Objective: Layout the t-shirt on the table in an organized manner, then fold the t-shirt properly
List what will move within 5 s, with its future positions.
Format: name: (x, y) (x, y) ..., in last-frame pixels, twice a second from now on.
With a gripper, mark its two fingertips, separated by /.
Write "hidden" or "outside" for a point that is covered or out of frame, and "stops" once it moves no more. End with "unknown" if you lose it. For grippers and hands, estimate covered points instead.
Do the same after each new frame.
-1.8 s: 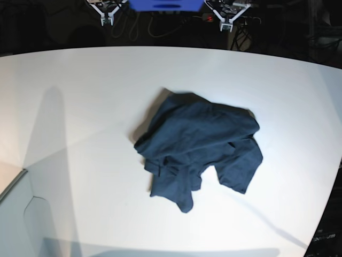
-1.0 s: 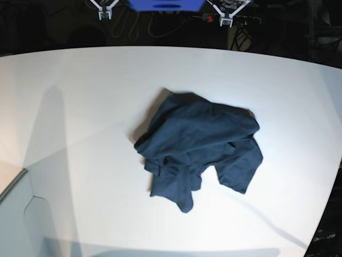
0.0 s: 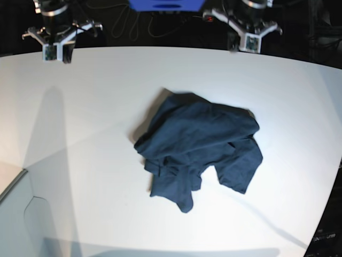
dark blue t-shirt: (198, 145) (198, 145) (198, 145) (198, 145) (198, 145) (198, 145) (198, 145) (197, 146) (210, 141) (223, 136) (224, 136)
robot's left gripper: (233, 48)/(233, 48) (256, 97)/(228, 96) (264, 114)/(244, 121) (253, 120)/(251, 120) (275, 105)/(275, 105) (262, 114)/(251, 119) (257, 122)/(240, 129) (247, 126)/(246, 126) (267, 123)/(266, 123) (285, 109)/(285, 110) (284, 108)/(284, 108)
robot's right gripper: (69, 60)/(68, 60) (75, 88)/(65, 87) (76, 87)/(64, 87) (75, 88)/(63, 88) (79, 115)/(66, 115) (99, 118)/(86, 119) (96, 118)/(83, 119) (96, 122)/(82, 123) (108, 135)/(95, 137) (160, 157)/(143, 165) (181, 160)/(166, 171)

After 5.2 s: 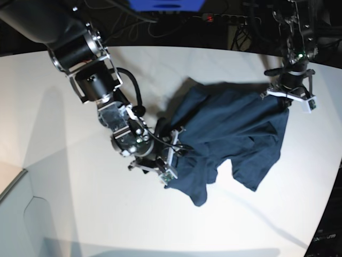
dark blue t-shirt: (224, 136) (213, 145) (199, 156) (185, 149) (172, 138) (168, 135) (168, 135) (169, 135) (170, 134) (165, 133) (159, 130)
robot's left gripper: (284, 105)/(284, 106) (285, 105)/(285, 106) (291, 117)/(290, 117) (288, 108)/(287, 109) (288, 110)/(287, 110) (286, 106)/(286, 106) (286, 106)/(286, 106) (286, 106)/(286, 106) (286, 106)/(286, 106) (288, 108)/(288, 108) (287, 103)/(286, 103)
robot's right gripper: (178, 153)/(164, 163) (175, 156)/(174, 157) (120, 202)/(119, 202) (55, 153)/(54, 152) (36, 137)/(23, 133) (112, 167)/(97, 169) (127, 158)/(113, 160) (129, 147)/(116, 149) (110, 158)/(109, 158) (71, 110)/(70, 110) (81, 79)/(81, 79)

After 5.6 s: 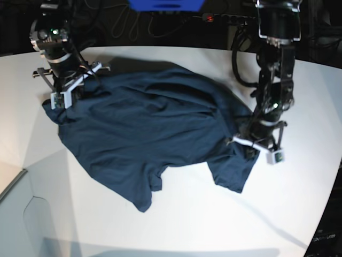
dark blue t-shirt: (152, 127) (152, 128) (153, 128) (157, 129) (162, 132) (167, 135) (165, 172) (150, 225) (131, 242) (175, 204) (174, 164)
robot's left gripper: (249, 154)/(247, 154) (268, 130)/(244, 137) (257, 119)/(241, 126) (259, 113)/(258, 113) (267, 119)/(267, 119) (298, 111)/(298, 111) (279, 206)/(278, 206) outside outside (276, 173)/(276, 174) (271, 128)/(270, 128)
robot's right gripper: (81, 95)/(80, 95) (81, 99)/(80, 99) (81, 99)/(80, 99) (81, 102)/(80, 102) (81, 106)/(80, 106) (87, 111)/(86, 111) (86, 224)/(85, 224) outside outside (93, 161)/(92, 161) (100, 111)/(90, 112)

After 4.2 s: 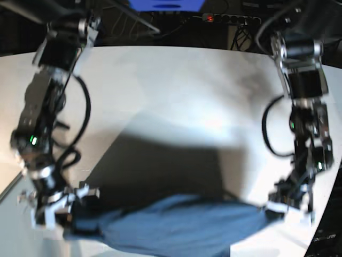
dark blue t-shirt: (176, 230) (174, 182) (174, 160) (174, 158) (174, 157) (174, 157) (173, 157) (163, 154) (154, 149) stops
robot's left gripper: (272, 224)/(271, 225) (274, 145)/(274, 145) (269, 113)/(266, 115) (301, 94)/(289, 103) (303, 92)/(292, 102) (304, 97)/(293, 106) (304, 96)/(293, 105) (304, 97)/(293, 106) (304, 99)/(293, 108) (304, 97)/(287, 111) (282, 113)/(266, 127)
robot's right gripper: (72, 237)/(71, 237) (100, 128)/(99, 128) (91, 104)/(75, 103) (96, 126)/(79, 127) (103, 134)/(85, 138) (111, 115)/(93, 121) (101, 117)/(101, 117) (54, 103)/(53, 103) (54, 76)/(53, 76) (48, 84)/(31, 81) (51, 83)/(35, 80)

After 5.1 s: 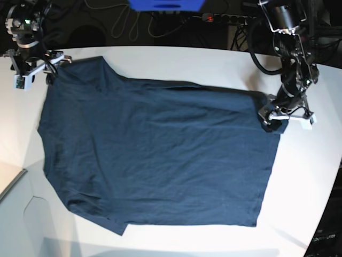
dark blue t-shirt: (153, 148) (151, 148) (151, 148) (151, 148) (151, 148) (151, 148) (160, 141) (167, 136) (170, 135) stops
robot's left gripper: (281, 114)/(266, 129) (263, 141)/(244, 156) (268, 118)/(251, 135) (267, 112)/(251, 129) (264, 118)/(253, 130) (259, 120)/(258, 121) (280, 99)/(280, 100) (285, 83)/(285, 84) (286, 82)/(285, 86) (287, 77)/(283, 89) (295, 86)/(292, 99)
robot's right gripper: (51, 82)/(35, 80) (51, 83)/(35, 81) (52, 86)/(35, 84) (53, 88)/(37, 86) (53, 91)/(36, 88) (53, 94)/(36, 91) (53, 92)/(37, 90) (110, 70)/(91, 76) (121, 67)/(102, 74) (120, 70)/(108, 74) (110, 84)/(109, 85)

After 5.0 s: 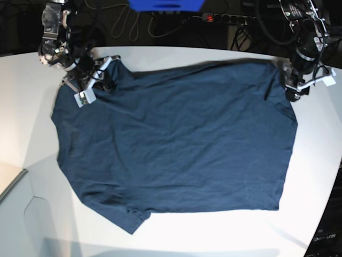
robot's left gripper: (295, 86)/(292, 99) (286, 86)/(283, 97) (289, 90)/(289, 91) (307, 68)/(307, 78) (300, 65)/(300, 76) (302, 76)/(302, 76) (315, 90)/(315, 91) (310, 80)/(309, 82) (301, 72)/(298, 87) (293, 69)/(287, 82) (295, 63)/(289, 76)
robot's right gripper: (110, 84)/(109, 85) (108, 91)/(106, 92) (108, 93)/(106, 93) (108, 93)/(106, 93) (108, 93)/(106, 93) (108, 93)/(106, 93) (98, 86)/(96, 87) (98, 77)/(96, 78) (98, 80)/(97, 80) (98, 80)/(97, 80) (98, 83)/(97, 84)

